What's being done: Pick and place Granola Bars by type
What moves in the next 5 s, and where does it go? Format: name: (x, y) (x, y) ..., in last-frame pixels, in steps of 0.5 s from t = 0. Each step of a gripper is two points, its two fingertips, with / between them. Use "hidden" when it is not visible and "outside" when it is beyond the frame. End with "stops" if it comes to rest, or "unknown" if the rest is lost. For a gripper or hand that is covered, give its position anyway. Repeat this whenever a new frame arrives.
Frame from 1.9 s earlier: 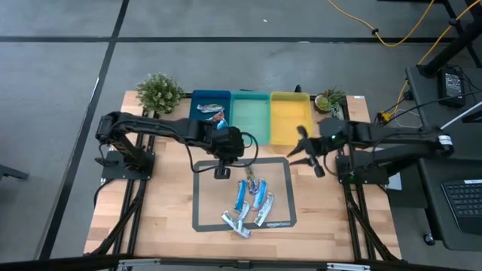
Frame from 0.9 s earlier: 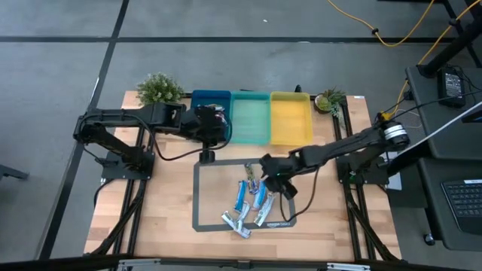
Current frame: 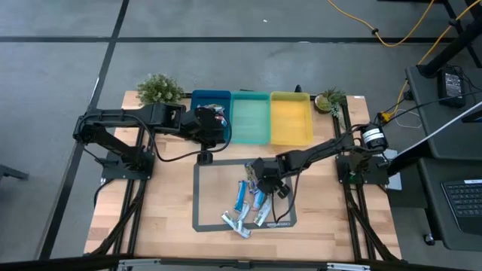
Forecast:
blue and pink granola bar: (260, 194) (261, 185) (265, 166) (265, 146) (264, 133) (263, 126) (260, 120) (257, 119) (255, 119) (255, 121) (242, 125)
robot's left gripper: (224, 142)/(224, 142) (224, 142)/(224, 142) (225, 141)/(225, 141) (230, 137)/(230, 137) (240, 128)/(240, 129) (246, 121)/(247, 130) (250, 109)/(252, 126) (254, 111)/(256, 126) (255, 117)/(255, 119) (255, 118)/(255, 120) (247, 123)/(247, 125)
robot's right gripper: (264, 187)/(259, 181) (266, 179)/(265, 177) (274, 160)/(274, 158) (272, 147)/(272, 145) (264, 132)/(264, 130) (264, 124)/(264, 121) (258, 121)/(258, 118) (255, 121)/(255, 119) (255, 121)/(255, 119) (265, 120)/(265, 106) (288, 124)/(290, 109)

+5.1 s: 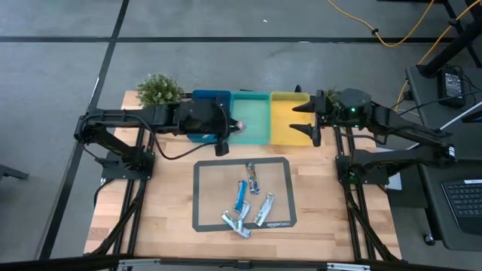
blue and pink granola bar: (239, 126) (226, 123) (215, 121) (209, 122) (207, 124) (207, 126) (208, 126) (210, 123) stops
robot's left gripper: (242, 124)/(243, 126) (228, 106)/(228, 108) (219, 109)/(220, 110) (211, 115)/(212, 117) (211, 121)/(212, 123) (212, 126)/(213, 128) (210, 125)/(211, 130) (211, 114)/(213, 120) (211, 116)/(213, 122) (210, 122)/(212, 129) (211, 127)/(213, 134)
robot's right gripper: (290, 126)/(292, 110) (292, 126)/(294, 110) (292, 126)/(294, 110) (292, 126)/(293, 110) (292, 126)/(293, 110) (292, 126)/(293, 110) (292, 127)/(294, 111) (288, 139)/(287, 123) (270, 162)/(266, 147) (262, 180)/(254, 167) (262, 177)/(251, 169)

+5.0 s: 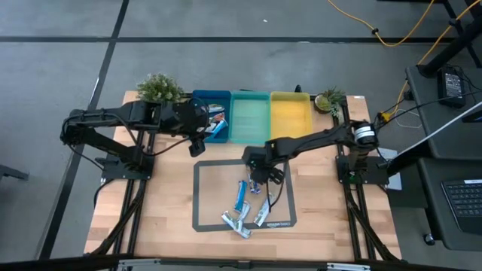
clear-wrapped nut granola bar: (252, 178) (252, 178) (252, 178) hidden hidden (245, 142) (253, 115) (259, 93) (253, 91) (252, 101) (254, 111)
robot's left gripper: (211, 127)/(213, 134) (211, 126)/(213, 133) (211, 126)/(213, 133) (211, 126)/(213, 133) (211, 126)/(213, 133) (211, 126)/(213, 133) (209, 121)/(213, 127) (208, 116)/(212, 123) stops
robot's right gripper: (262, 177)/(251, 169) (258, 177)/(249, 172) (255, 176)/(251, 173) (248, 165)/(246, 163) (243, 150)/(243, 149) (250, 141)/(249, 140) (262, 109)/(263, 107) (263, 81)/(264, 80) (257, 87)/(257, 86) (254, 103)/(254, 102) (256, 112)/(256, 111)

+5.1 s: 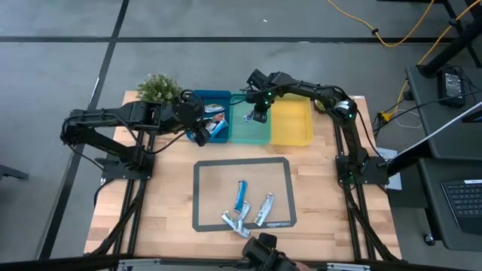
bright blue granola bar: (240, 196) (240, 196) (240, 196) (240, 196) (240, 196) (240, 196) (240, 196) (240, 195) (241, 190) (242, 185) (246, 177)
robot's right gripper: (256, 113)/(256, 112) (255, 115)/(256, 113) (257, 118)/(257, 111) (267, 149)/(262, 143) (261, 172)/(255, 166) (245, 180)/(234, 171) (247, 186)/(235, 178) (246, 190)/(238, 183) (247, 194)/(240, 189) (246, 189)/(244, 187) (248, 175)/(247, 174)

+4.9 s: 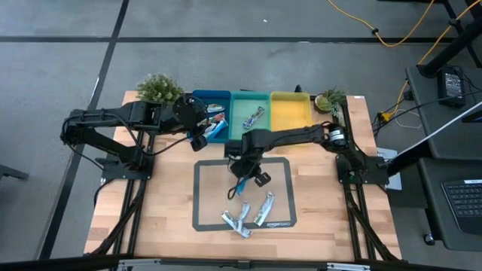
bright blue granola bar: (243, 181) (259, 160) (274, 140) (273, 133) (271, 127) (263, 119) (257, 104) (252, 97) (251, 103) (250, 106) (249, 108)
robot's right gripper: (249, 179)/(248, 178) (250, 157)/(250, 155) (274, 141)/(274, 139) (309, 156)/(308, 155) (279, 134)/(279, 132) (263, 124)/(263, 122) (262, 105)/(262, 104) (255, 100)/(256, 99) (255, 103)/(255, 102) (254, 108)/(254, 107) (253, 110)/(253, 105)

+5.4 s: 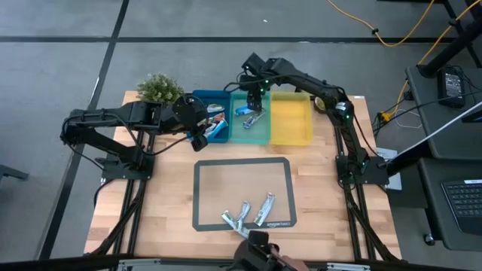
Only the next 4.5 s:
robot's right gripper: (248, 102)/(249, 95) (257, 117)/(257, 112) (258, 128)/(257, 124) (279, 158)/(276, 153) (285, 184)/(281, 179) (279, 195)/(276, 191) (271, 203)/(268, 199) (271, 206)/(263, 196) (271, 208)/(264, 199) (269, 206)/(265, 201)

